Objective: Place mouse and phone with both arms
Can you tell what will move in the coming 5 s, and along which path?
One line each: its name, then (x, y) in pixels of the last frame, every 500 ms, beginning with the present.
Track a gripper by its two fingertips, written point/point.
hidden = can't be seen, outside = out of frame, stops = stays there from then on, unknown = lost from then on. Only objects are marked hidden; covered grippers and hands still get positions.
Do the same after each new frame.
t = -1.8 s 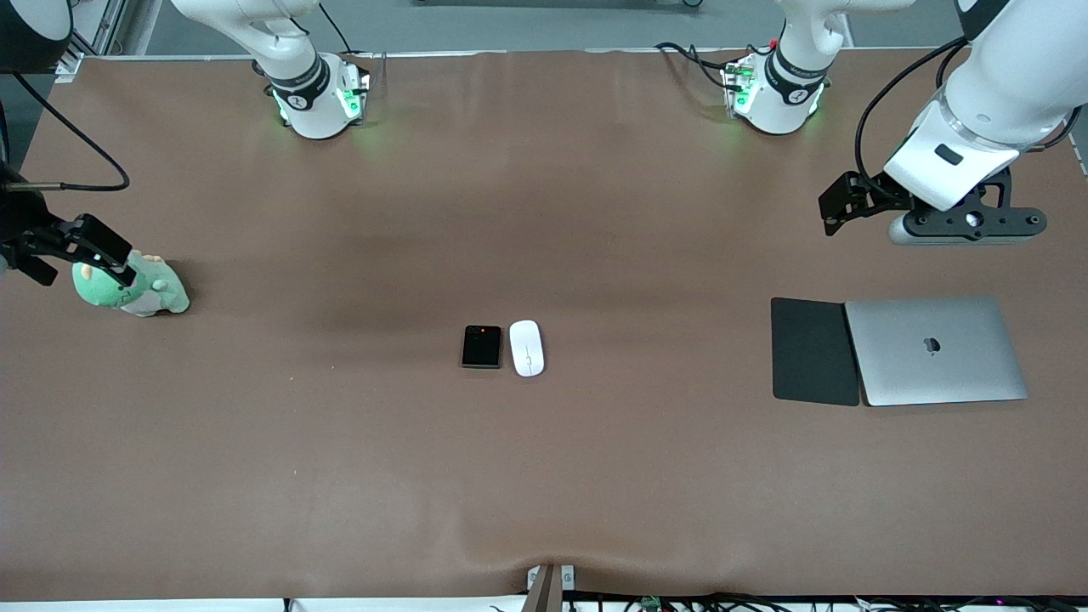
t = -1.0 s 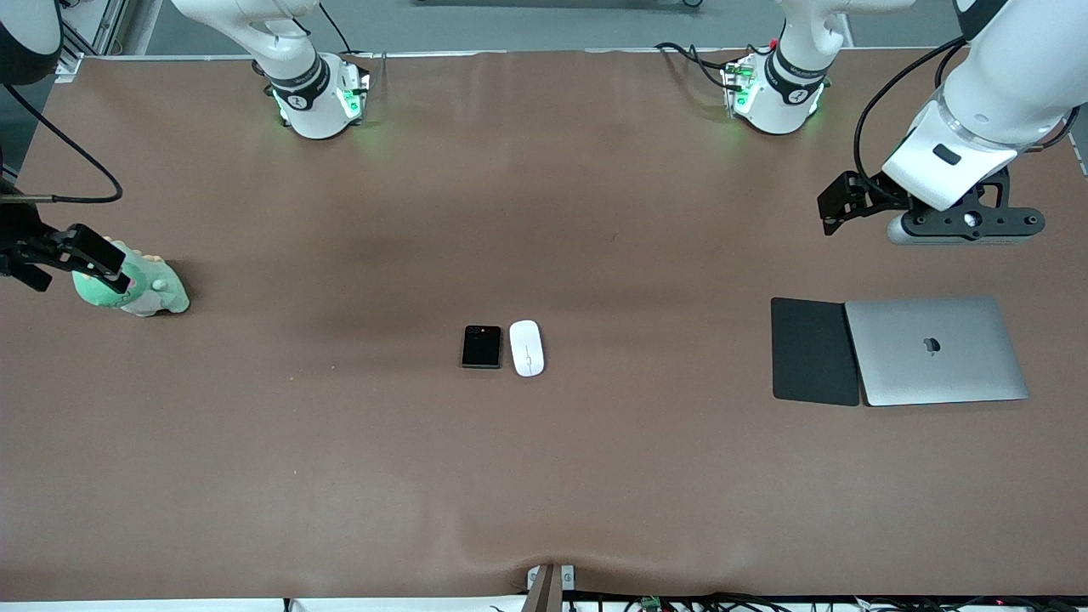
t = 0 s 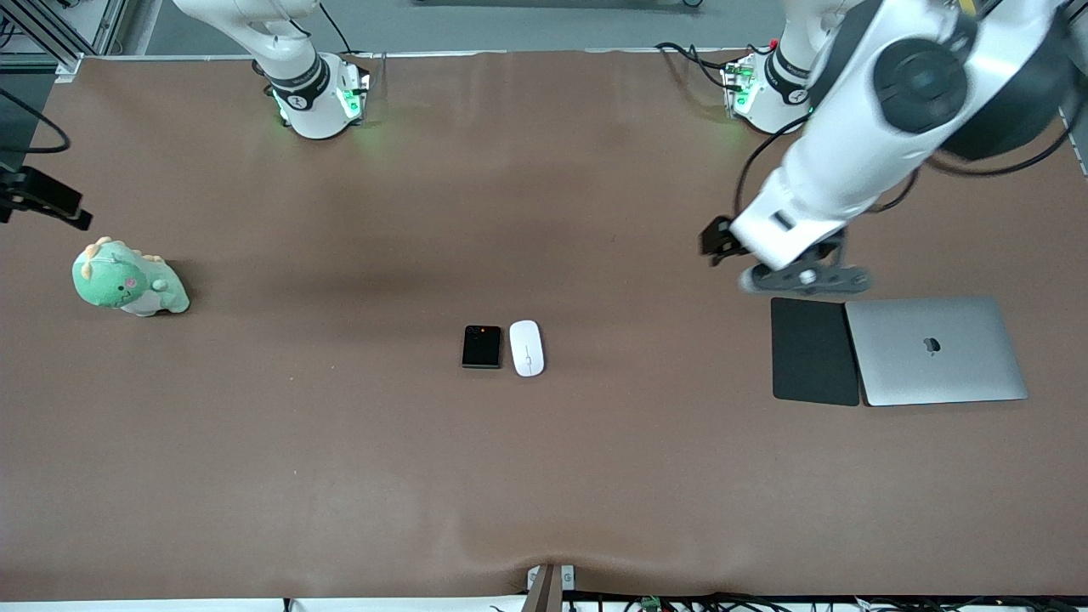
white computer mouse: (527, 348) (527, 348) (527, 348) (527, 348) (527, 348) (527, 348) (527, 348) (527, 348) (543, 350) (606, 355) (680, 362)
robot's left gripper: (717, 261)/(781, 263) (628, 313)/(685, 312) (579, 335)/(630, 329) (551, 357)/(598, 351) (526, 359)/(571, 352) (509, 361)/(553, 353) (505, 358)/(548, 350) (504, 354)/(544, 347) (523, 352)/(550, 346) (569, 363)/(600, 358) (660, 364)/(691, 363)
robot's right gripper: (15, 217)/(88, 223) outside/(21, 201) outside outside outside outside/(31, 155) (73, 251)/(139, 257) (94, 277)/(158, 281) (110, 271)/(176, 274) (286, 312)/(346, 305) (446, 343)/(493, 336)

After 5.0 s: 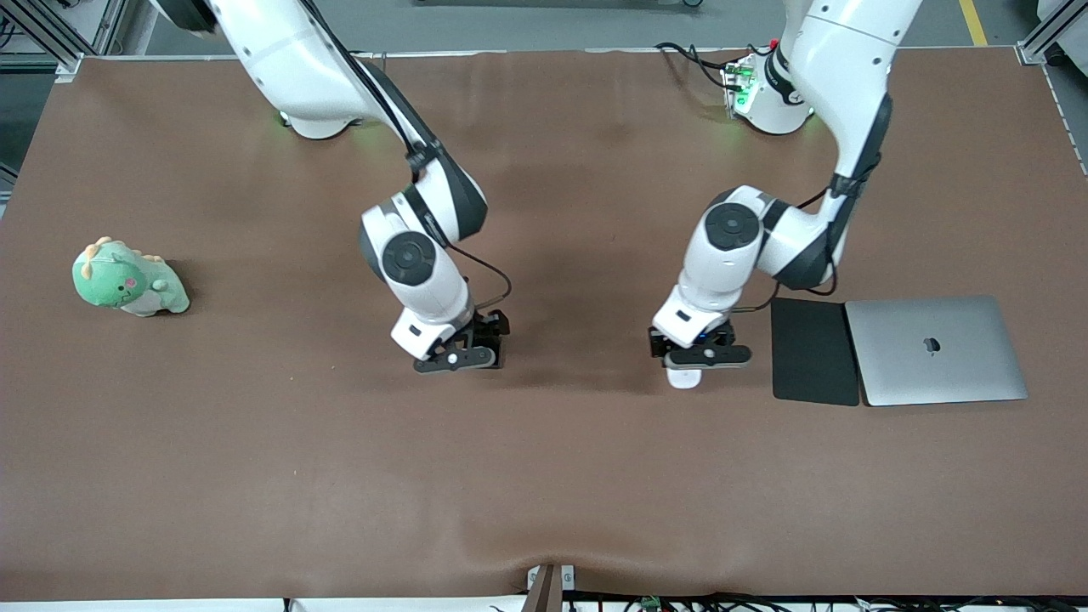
white computer mouse: (683, 362) (742, 364) (783, 364) (797, 360) (805, 359) (812, 357) stops
small black phone: (481, 347) (481, 347) (481, 347) (481, 347) (481, 347) (418, 358) (251, 349) (214, 337) (213, 315) (224, 305) (227, 304)
robot's left gripper: (664, 364)/(694, 363) (722, 365)/(751, 365) (768, 366)/(795, 368) (783, 363)/(809, 365) (789, 360)/(814, 362) (796, 359)/(820, 361) (801, 359)/(826, 360) (797, 358)/(838, 362) (812, 346)/(861, 351) (854, 310)/(915, 313) (864, 268)/(932, 269)
robot's right gripper: (449, 344)/(495, 337) (456, 355)/(500, 348) (468, 351)/(510, 343) (445, 361)/(489, 353) (449, 359)/(492, 351) (407, 360)/(446, 358) (227, 357)/(270, 353) (196, 342)/(234, 336) (196, 320)/(232, 313) (206, 308)/(243, 302) (206, 307)/(242, 301)

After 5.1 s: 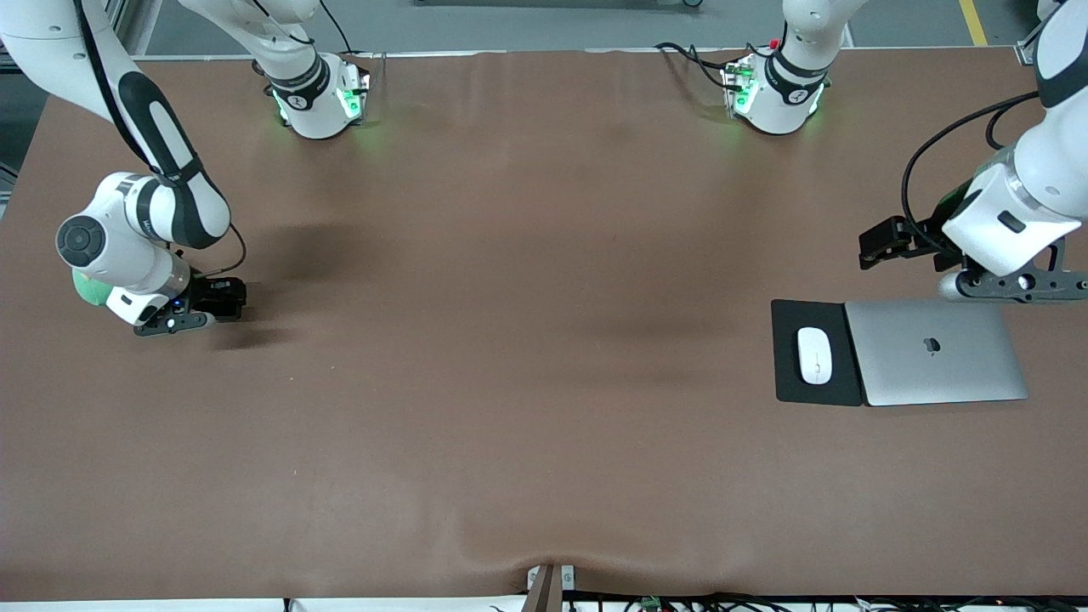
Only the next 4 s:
robot's left gripper: (864, 264)/(933, 265) (831, 249)/(899, 251) (833, 232)/(903, 232) (829, 209)/(896, 209) (838, 202)/(906, 202) (843, 220)/(914, 221) (856, 209)/(926, 214) (845, 208)/(914, 207) (845, 202)/(913, 196)
robot's right gripper: (204, 307)/(241, 301) (186, 310)/(230, 303) (146, 298)/(200, 296) (80, 253)/(146, 256) (55, 251)/(123, 252) (49, 258)/(117, 257) (52, 258)/(120, 256) (52, 262)/(120, 259) (58, 268)/(126, 265)

